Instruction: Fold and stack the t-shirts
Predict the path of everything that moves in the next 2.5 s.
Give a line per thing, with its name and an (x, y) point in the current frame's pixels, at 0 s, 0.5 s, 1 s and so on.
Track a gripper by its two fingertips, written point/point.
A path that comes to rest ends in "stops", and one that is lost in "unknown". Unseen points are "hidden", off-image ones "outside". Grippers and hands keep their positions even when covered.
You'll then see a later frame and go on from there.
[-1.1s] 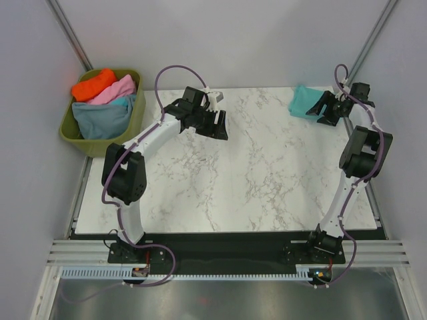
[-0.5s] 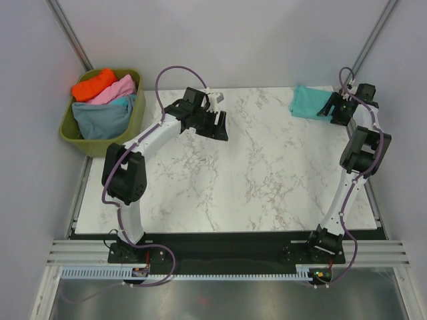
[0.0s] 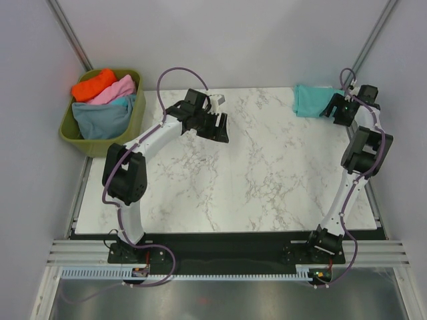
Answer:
folded teal t-shirt: (317, 101) (317, 101) (320, 101) (324, 102) stops
robot's left gripper: (216, 137)/(228, 141) (216, 138)/(228, 141) (213, 143)/(226, 148) (215, 143)/(228, 148) (215, 143)/(228, 148) (203, 104)/(221, 111)
robot's right gripper: (320, 115)/(333, 122) (291, 96)/(301, 102) (280, 103)/(289, 109) (283, 101)/(294, 107) (288, 100)/(300, 105) (299, 72)/(318, 75)

